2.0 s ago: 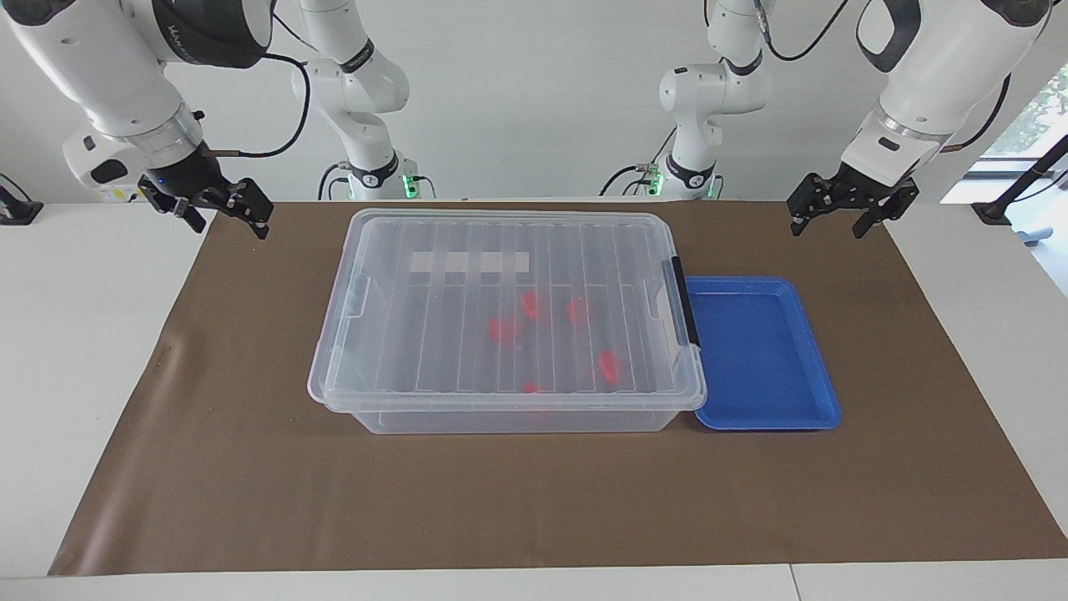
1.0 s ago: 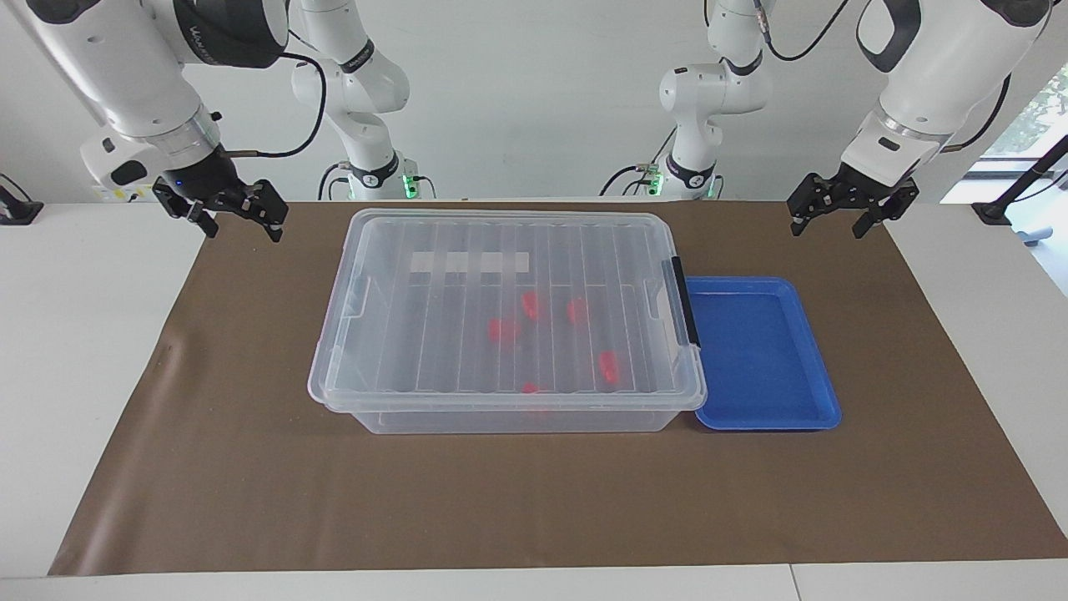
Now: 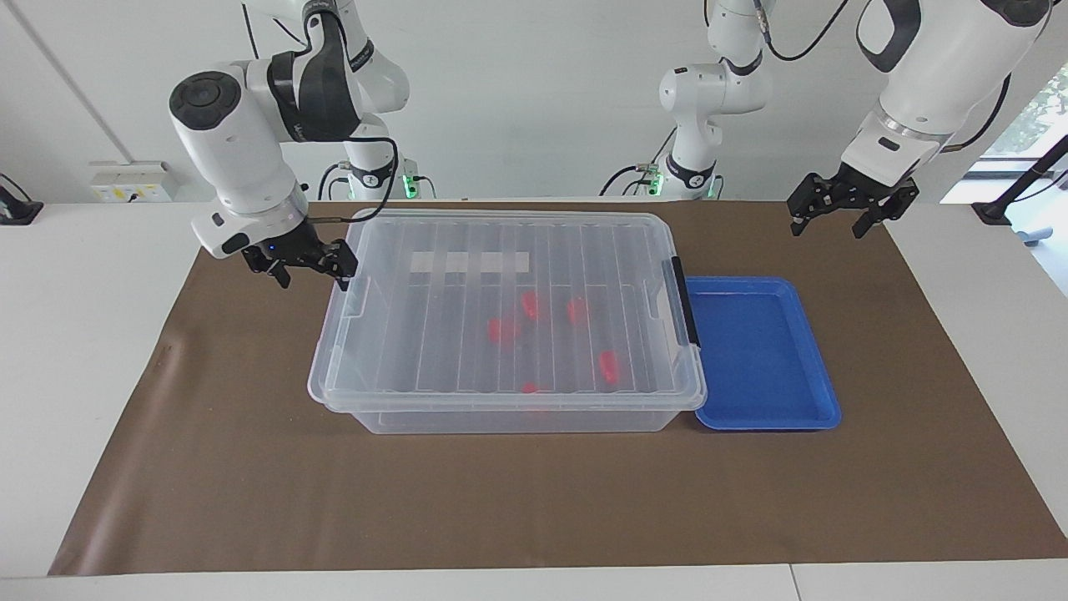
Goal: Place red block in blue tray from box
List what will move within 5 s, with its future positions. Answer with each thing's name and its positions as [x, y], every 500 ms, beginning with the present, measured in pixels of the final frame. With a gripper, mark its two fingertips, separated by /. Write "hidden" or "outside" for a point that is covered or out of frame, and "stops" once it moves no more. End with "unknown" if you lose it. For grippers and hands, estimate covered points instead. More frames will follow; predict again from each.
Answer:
clear plastic lid: [507, 305] [507, 305] [499, 305] [483, 304] [461, 304] [440, 303] [420, 302] [404, 302] [396, 302] [391, 302] [386, 302]
robot's left gripper: [802, 229]/[859, 230] [802, 229]/[859, 230] [802, 229]/[859, 230] [801, 228]/[859, 229] [801, 228]/[858, 229] [801, 228]/[858, 229] [778, 229]/[836, 233] [681, 239]/[738, 243] [630, 268]/[681, 270] [600, 308]/[647, 307] [595, 328]/[641, 327]
robot's right gripper: [289, 283]/[343, 287] [297, 296]/[350, 299] [289, 301]/[341, 304] [272, 303]/[324, 304] [246, 303]/[298, 303] [225, 302]/[278, 301] [205, 301]/[259, 297] [189, 298]/[243, 294] [184, 297]/[238, 293] [177, 296]/[231, 291] [174, 295]/[229, 290]

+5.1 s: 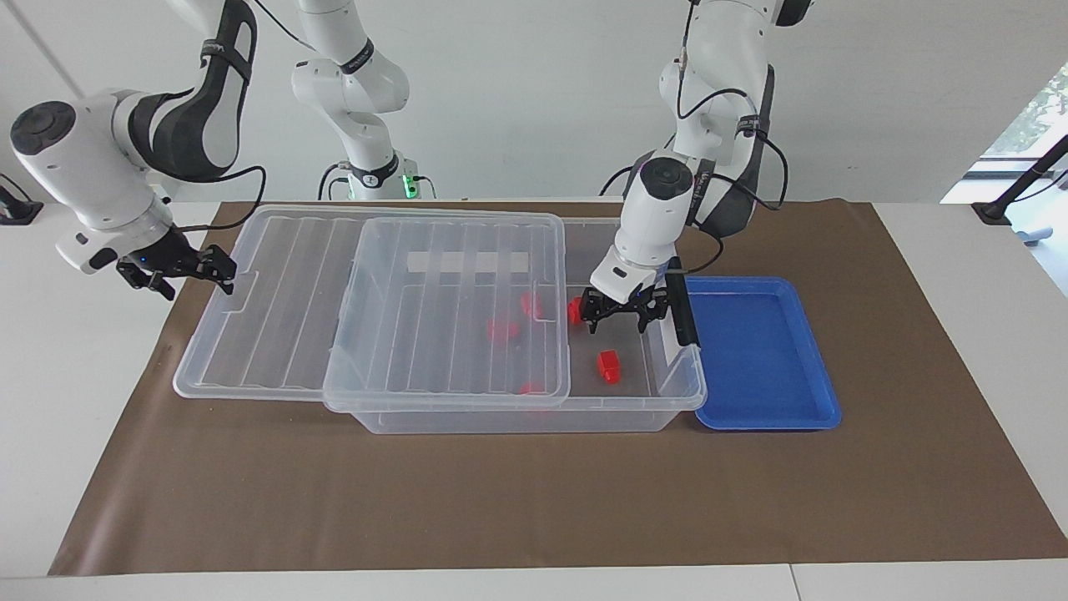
clear plastic lid: [385, 302] [385, 302] [385, 302] [385, 302] [385, 302] [385, 302] [385, 302] [385, 302] [385, 302] [397, 303] [413, 304]
red block: [609, 366] [609, 366] [609, 366] [616, 356] [639, 326] [701, 292] [755, 323] [754, 351] stops
robot's left gripper: [594, 331]/[639, 330] [588, 350]/[630, 348] [585, 359]/[625, 358] [603, 364]/[619, 364] [625, 320]/[642, 319] [692, 286]/[710, 284] [747, 317]/[764, 317] [749, 351]/[765, 351] [736, 351]/[773, 352] [755, 318]/[806, 320] [785, 260]/[843, 261]
robot's right gripper: [172, 296]/[227, 291] [166, 289]/[225, 282] [195, 253]/[256, 250] [201, 232]/[261, 231] [199, 232]/[260, 231] [177, 239]/[212, 238] [177, 275]/[177, 275] [190, 291]/[191, 291] [201, 294]/[202, 294] [215, 297]/[215, 297] [233, 300]/[233, 300]

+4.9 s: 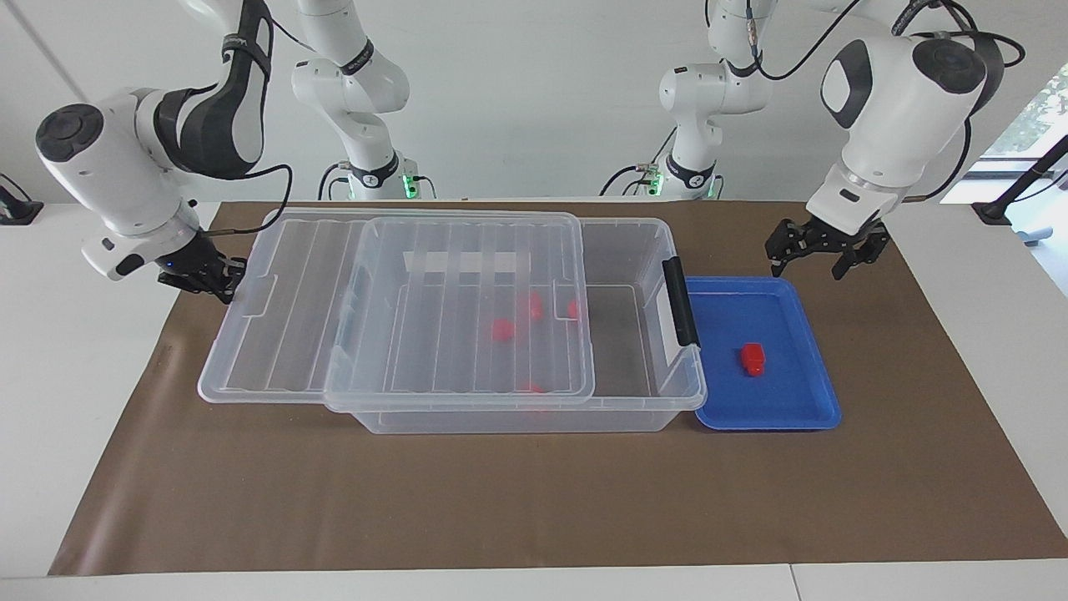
clear plastic lid: [409, 304] [427, 304] [443, 304] [462, 305] [476, 305] [488, 305] [499, 305] stops
robot's left gripper: [781, 271]/[838, 273] [806, 250]/[862, 249] stops
robot's right gripper: [229, 299]/[229, 299] [246, 302]/[247, 302] [263, 303]/[264, 303] [282, 304]/[283, 304] [294, 304]/[295, 304] [308, 303]/[308, 303] [319, 302]/[320, 302] [326, 301]/[327, 301] [326, 300]/[327, 300] [282, 274]/[283, 274] [215, 233]/[260, 236]

